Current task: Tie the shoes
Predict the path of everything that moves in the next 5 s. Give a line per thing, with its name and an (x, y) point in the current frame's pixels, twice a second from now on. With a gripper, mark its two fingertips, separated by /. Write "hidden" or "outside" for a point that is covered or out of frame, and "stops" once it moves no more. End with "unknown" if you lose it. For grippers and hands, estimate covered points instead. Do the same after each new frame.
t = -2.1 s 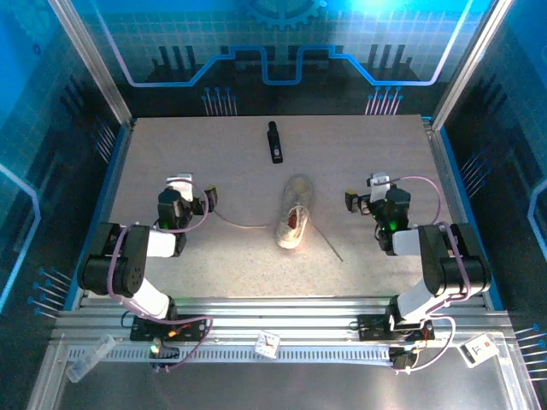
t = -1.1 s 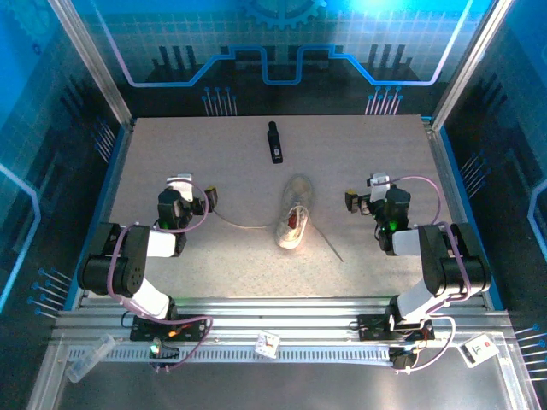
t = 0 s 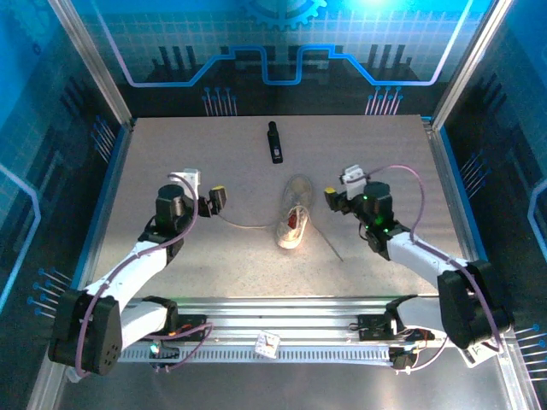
beige sneaker: (294, 212) (294, 212) (284, 215) stops
cream shoelace: (285, 222) (285, 222) (285, 223) (285, 224) (285, 225) (285, 222) (285, 220) (285, 214) (286, 208) (284, 208) (277, 203)
robot's left gripper: (196, 185)/(220, 188) (230, 212)/(247, 217) (240, 219)/(253, 227) (257, 227)/(266, 241) (260, 237)/(263, 244) (257, 227)/(257, 227) (257, 222)/(257, 222) (268, 202)/(268, 202) (277, 188)/(277, 189) (258, 203)/(265, 218) (222, 205)/(234, 198)
robot's right gripper: (331, 187)/(353, 177) (308, 184)/(321, 182) (283, 193)/(293, 193) (300, 186)/(310, 187) (308, 206)/(319, 206) (305, 223)/(318, 221) (319, 234)/(333, 231) (329, 237)/(331, 237) (326, 221)/(326, 221) (323, 209)/(323, 209) (303, 195)/(303, 195)

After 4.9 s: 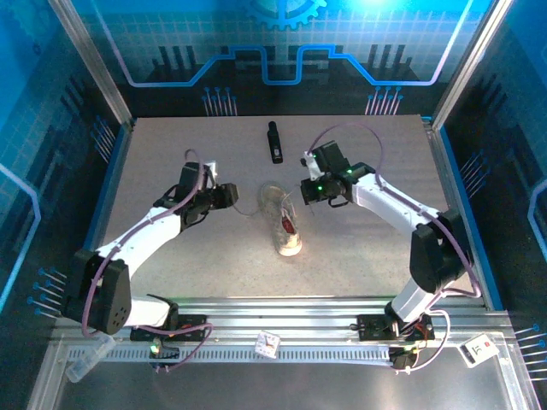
cream shoelace: (277, 202) (277, 203) (278, 202) (283, 200) (292, 198) (296, 198) (298, 202) (299, 215) (297, 216) (296, 216) (287, 212)
robot's left gripper: (221, 194)/(235, 192) (238, 223)/(245, 212) (253, 219)/(257, 208) (251, 189)/(251, 189) (283, 168)/(283, 168) (284, 178)/(296, 181) (271, 170)/(282, 171) (299, 188)/(309, 192) (298, 187)/(307, 192) (296, 190)/(296, 190) (252, 162)/(252, 162)
robot's right gripper: (305, 193)/(305, 193) (301, 198)/(301, 198) (301, 199)/(301, 199) (310, 197)/(310, 197) (318, 205)/(318, 205) (324, 209)/(324, 209) (324, 208)/(324, 208) (327, 252)/(327, 252) (319, 252)/(319, 252) stops

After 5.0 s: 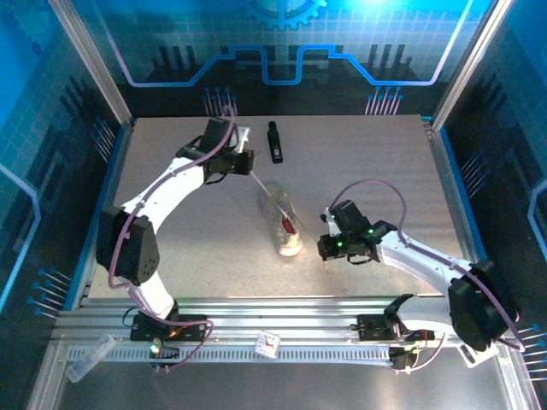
cream shoelace: (287, 212) (275, 211) (287, 214) (299, 218) (302, 223) (302, 229) (300, 233) (296, 237) (292, 242) stops
robot's left gripper: (251, 163)/(251, 163) (212, 188)/(212, 188) (228, 220)/(228, 220) (293, 246)/(293, 246) (335, 246)/(335, 246) (316, 238)/(324, 251) (258, 216)/(271, 223) (240, 226)/(253, 229) (230, 237)/(244, 237) (235, 270)/(248, 270) (240, 273)/(253, 273)
robot's right gripper: (321, 249)/(321, 249) (320, 235)/(320, 235) (320, 220)/(320, 220) (320, 207)/(320, 207) (329, 198)/(329, 198) (331, 208)/(331, 208) (305, 247)/(305, 247) (256, 256)/(256, 256) (280, 229)/(290, 228) (276, 222)/(285, 220) (284, 220)/(289, 218)

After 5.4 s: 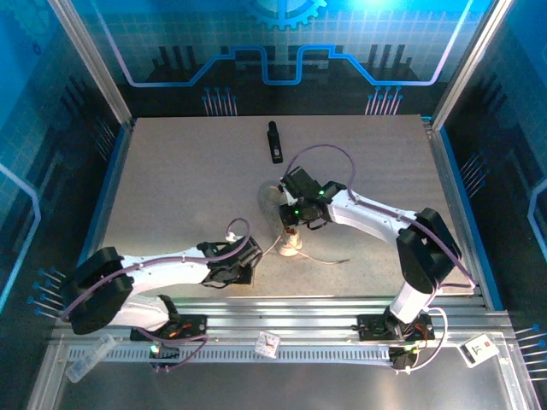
robot's left gripper: (241, 273)/(244, 274) (252, 266)/(255, 267) (251, 267)/(260, 269) (250, 268)/(262, 271) (253, 268)/(253, 268) (266, 259)/(266, 259) (273, 248)/(273, 248) (275, 241)/(275, 241) (275, 241)/(275, 241) (273, 239)/(276, 238) (267, 231)/(275, 239)
robot's right gripper: (286, 219)/(289, 218) (283, 215)/(291, 213) (282, 223)/(286, 222) (288, 215)/(288, 215) (302, 221)/(302, 221) (303, 228)/(310, 227) (305, 230)/(311, 225) (281, 256)/(286, 245) (272, 250)/(278, 241) (278, 242)/(278, 242) (293, 239)/(293, 239)

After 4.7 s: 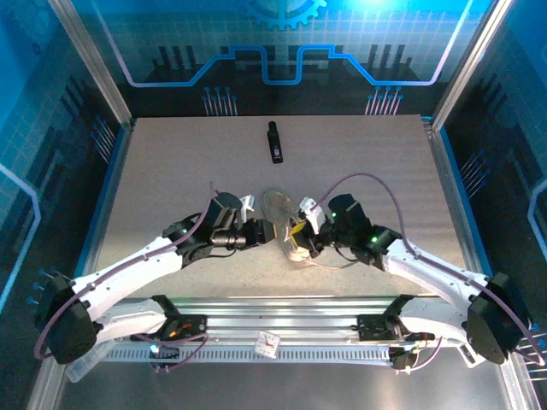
robot's left gripper: (267, 236)/(275, 233) (271, 229)/(277, 243) (288, 234)/(290, 246) (289, 245)/(289, 245) (277, 256)/(277, 256) (283, 254)/(283, 254) (312, 251)/(312, 251) (301, 251)/(301, 251) (327, 264)/(327, 264) (319, 271)/(319, 271) (308, 273)/(308, 273)
robot's right gripper: (291, 234)/(291, 234) (293, 244)/(293, 244) (295, 250)/(295, 250) (295, 249)/(295, 248) (293, 229)/(296, 227) (288, 226)/(294, 223) (319, 204)/(324, 203) (299, 220)/(303, 219) (280, 235)/(283, 233) (295, 253)/(300, 250) (304, 262)/(310, 255)

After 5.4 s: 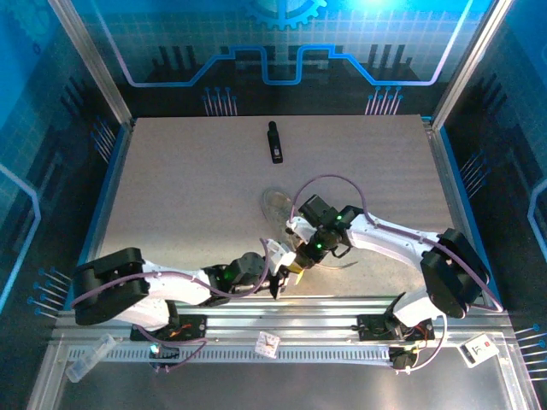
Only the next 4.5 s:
beige sneaker: (286, 225) (283, 220) (283, 215) stops
cream shoelace: (303, 248) (300, 246) (296, 243) stops
robot's left gripper: (301, 273)/(301, 273) (299, 272)/(299, 272) (291, 268)/(291, 268) (278, 260)/(278, 260) (275, 261)/(275, 261) (273, 262)/(273, 262) (274, 263)/(274, 263) (275, 263)/(275, 263) (274, 264)/(274, 264) (270, 270)/(270, 270)
robot's right gripper: (300, 261)/(307, 253) (296, 258)/(304, 250) (292, 245)/(292, 245) (294, 248)/(294, 248) (288, 233)/(292, 230) (274, 230)/(281, 226) (279, 232)/(286, 228) (275, 227)/(282, 223) (275, 229)/(281, 225) (275, 235)/(281, 231)

